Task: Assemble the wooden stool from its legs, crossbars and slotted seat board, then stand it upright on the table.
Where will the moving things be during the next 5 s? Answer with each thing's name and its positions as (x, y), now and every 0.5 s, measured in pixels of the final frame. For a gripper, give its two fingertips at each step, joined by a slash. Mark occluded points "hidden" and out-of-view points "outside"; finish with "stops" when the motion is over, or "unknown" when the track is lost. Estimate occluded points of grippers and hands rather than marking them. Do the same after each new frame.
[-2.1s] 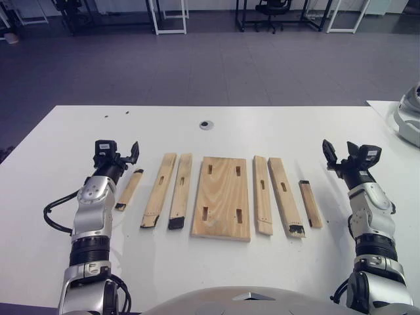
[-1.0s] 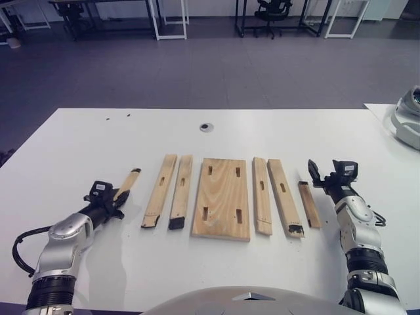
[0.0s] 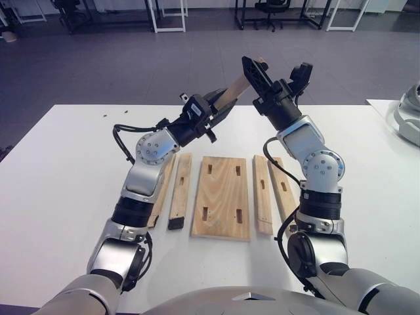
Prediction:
short light wooden crossbar: (239, 86) (258, 128) (282, 172) (281, 171) (283, 170) (285, 168) (285, 165) (269, 146) (243, 124) (240, 127) (192, 172)
slotted wooden leg: (262, 195) (262, 195) (264, 195) (271, 194) (280, 192) (280, 191) (282, 186) (258, 158) (219, 126) (217, 129) (167, 176)
wooden leg with black-patched tip: (285, 197) (285, 197) (285, 197) (290, 196) (297, 195) (300, 195) (305, 194) stops
short darker wooden crossbar: hidden (310, 204) hidden hidden hidden hidden (320, 198) hidden hidden hidden (323, 196)
left gripper: (228, 89)/(238, 98) (211, 110)/(224, 124) (181, 126)/(201, 141) (181, 126)/(201, 142) (180, 129)/(200, 144) (179, 131)/(199, 145) (180, 131)/(200, 144) (192, 115)/(206, 121) (208, 97)/(214, 93) (204, 100)/(210, 97) (153, 148)/(159, 144)
right gripper: (243, 56)/(253, 60) (263, 104)/(274, 107) (287, 153)/(296, 155) (282, 153)/(290, 154) (274, 164)/(285, 161) (269, 185)/(288, 177) (274, 190)/(292, 180) (257, 168)/(276, 159) (226, 143)/(245, 132) (224, 146)/(241, 134) (245, 203)/(254, 183)

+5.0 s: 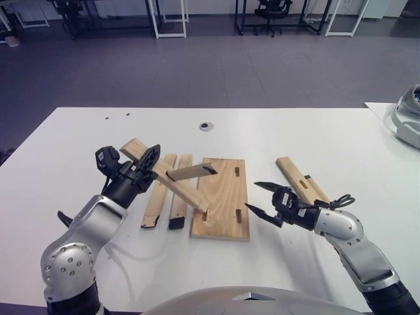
short light wooden crossbar: (192, 172) (188, 175) (194, 175) (201, 181) (194, 184) (188, 157) (192, 168) (194, 168) (202, 176) (215, 182) (226, 179)
slotted wooden leg: (167, 176) (163, 184) (166, 182) (169, 180) (159, 182) (154, 160) (162, 171) (164, 171) (169, 173) (179, 171) (189, 169)
slotted wooden seat board: (222, 198) (222, 198) (221, 199) (220, 199) (220, 198) (218, 188) (218, 188) (218, 188) (216, 189) (218, 188) (225, 185)
left gripper: (153, 148)/(159, 144) (148, 155)/(154, 152) (152, 150)/(159, 147) (157, 147)/(165, 143) (144, 149)/(153, 145) (134, 129)/(141, 124) (145, 142)/(152, 137) (146, 142)/(154, 138) (155, 146)/(166, 142) (170, 145)/(190, 142) (179, 105)/(214, 110)
right gripper: (245, 203)/(254, 183) (248, 210)/(257, 190) (243, 216)/(251, 194) (233, 231)/(236, 205) (224, 240)/(224, 212) (222, 224)/(224, 201) (236, 205)/(243, 183) (248, 203)/(257, 185) (242, 207)/(250, 188) (250, 195)/(259, 178) (266, 167)/(281, 154)

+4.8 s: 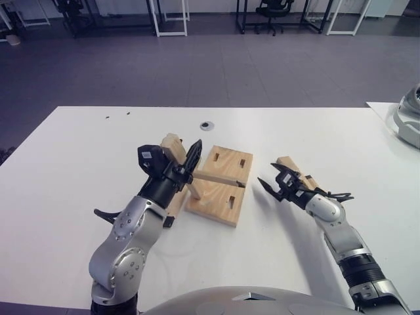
short light wooden crossbar: (219, 179) (234, 179) (234, 179) (234, 179) (234, 179) (234, 179) (234, 179) (234, 179) (246, 175) (259, 170) (255, 170)
slotted wooden leg: (182, 168) (196, 170) (196, 170) (196, 170) (196, 170) (196, 170) (196, 170) (196, 170) (210, 171) (225, 169) (222, 168)
slotted wooden seat board: (220, 185) (230, 186) (230, 186) (230, 186) (230, 186) (229, 186) (229, 186) (229, 186) (236, 183) (244, 179) (242, 178)
wooden leg with solid black tip: (180, 191) (179, 191) (179, 191) (182, 172) (196, 81) (236, 121) (276, 162) (298, 187) (303, 173) (302, 161) (295, 160)
left gripper: (174, 138)/(201, 139) (180, 92)/(219, 100) (163, 173)/(189, 180) (168, 177)/(190, 182) (176, 93)/(193, 104) (173, 128)/(191, 140) (170, 162)/(189, 175) (173, 188)/(193, 202) (195, 188)/(215, 202) (214, 182)/(235, 196) (213, 180)/(234, 194)
right gripper: (257, 177)/(270, 163) (277, 156)/(294, 145) (286, 153)/(304, 143) (277, 139)/(293, 131) (266, 46)/(277, 51) (288, 87)/(299, 92) (310, 128)/(321, 133) (321, 154)/(333, 159) (319, 139)/(330, 144) (309, 126)/(322, 128) (294, 141)/(309, 138)

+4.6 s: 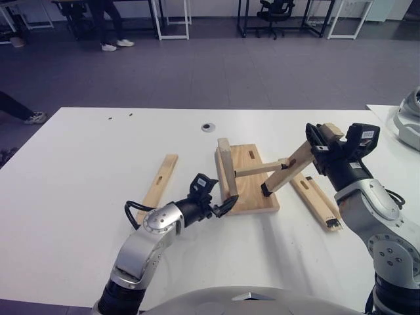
short light wooden crossbar: (261, 169) (254, 170) (247, 171) (241, 172) (240, 172) (239, 171) (234, 176) (207, 204) (195, 149) (204, 146) (214, 139)
slotted wooden leg: (228, 169) (220, 168) (213, 168) (207, 167) (207, 167) (206, 166) (201, 168) (178, 177) (207, 127) (219, 127) (234, 126)
slotted wooden seat board: (245, 179) (241, 178) (237, 178) (233, 178) (232, 177) (231, 175) (230, 180) (228, 207) (227, 189) (232, 190) (232, 189)
wooden leg with solid black tip: (302, 158) (293, 161) (284, 164) (277, 166) (276, 165) (276, 164) (269, 173) (237, 224) (177, 159) (183, 156) (190, 144)
left gripper: (218, 180)/(238, 195) (212, 180)/(232, 194) (206, 179)/(226, 194) (199, 171)/(220, 186) (187, 136)/(209, 153) (175, 100)/(198, 119) (167, 92)/(188, 113) (171, 192)/(179, 217) (176, 134)/(189, 150) (185, 173)/(194, 191) (187, 165)/(198, 181)
right gripper: (307, 123)/(320, 125) (291, 145)/(306, 141) (275, 166)/(292, 157) (265, 176)/(283, 163) (275, 136)/(291, 127) (285, 97)/(300, 92) (289, 81)/(301, 77) (264, 156)/(276, 145) (284, 193)/(289, 174) (262, 175)/(266, 160) (283, 183)/(291, 172)

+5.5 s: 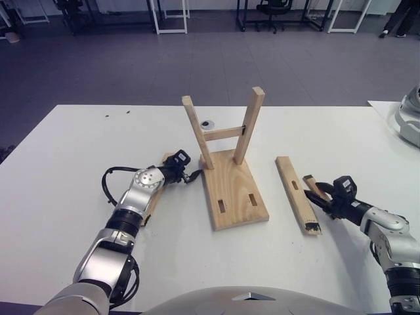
short light wooden crossbar: (224, 133) (235, 135) stops
slotted wooden leg: (250, 126) (261, 128) stops
wooden leg with solid black tip: (198, 132) (209, 131) stops
short darker wooden crossbar: (321, 196) (329, 196) (325, 199) (328, 193) (331, 188) (308, 94) (247, 59) (238, 70) (188, 119) (138, 168) (138, 166)
left gripper: (189, 158)/(202, 171) (197, 156)/(210, 167) (166, 123)/(186, 135) (163, 115)/(186, 126) (160, 107)/(185, 117) (172, 18)/(190, 19) (221, 16)/(232, 12) (215, 26)/(230, 25) (168, 89)/(180, 88) (121, 152)/(130, 150) (124, 148)/(133, 148)
right gripper: (304, 190)/(316, 183) (314, 184)/(329, 179) (314, 190)/(327, 186) (317, 186)/(329, 182) (321, 182)/(332, 177) (295, 94)/(308, 82) (230, 60)/(244, 39) (218, 64)/(236, 39) (244, 110)/(262, 93) (270, 156)/(287, 146) (268, 156)/(285, 146)

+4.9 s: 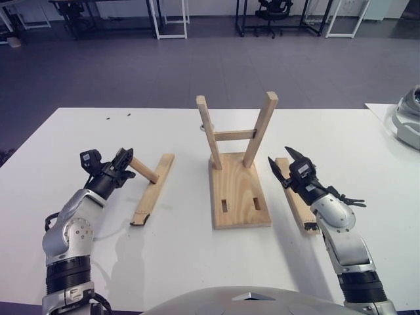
slotted wooden seat board: (239, 189) (239, 189) (239, 189) (239, 189) (239, 189) (239, 189) (239, 189) (239, 189) (242, 191) (246, 191) (247, 188)
wooden leg with black-edged tip: (153, 189) (139, 184) (137, 183) (137, 183) (147, 174) (186, 137) (225, 99) (277, 150) (307, 177) (312, 171) (303, 164)
short darker wooden crossbar: (139, 167) (133, 161) (129, 161) (127, 161) (136, 154) (168, 125) (200, 96) (250, 146) (279, 175) (278, 175) (267, 174)
left gripper: (123, 148)/(133, 148) (127, 146)/(133, 146) (130, 175)/(142, 176) (122, 187)/(143, 190) (132, 179)/(148, 184) (163, 145)/(178, 157) (195, 111)/(209, 129) (178, 137)/(199, 153) (164, 156)/(189, 170) stops
right gripper: (268, 156)/(285, 146) (270, 156)/(287, 146) (270, 150)/(287, 139) (268, 154)/(286, 145) (269, 147)/(286, 139) (259, 103)/(274, 100) (250, 59)/(262, 61) (292, 117)/(302, 121) (322, 149)/(331, 153) (319, 142)/(329, 144) (302, 137)/(313, 137)

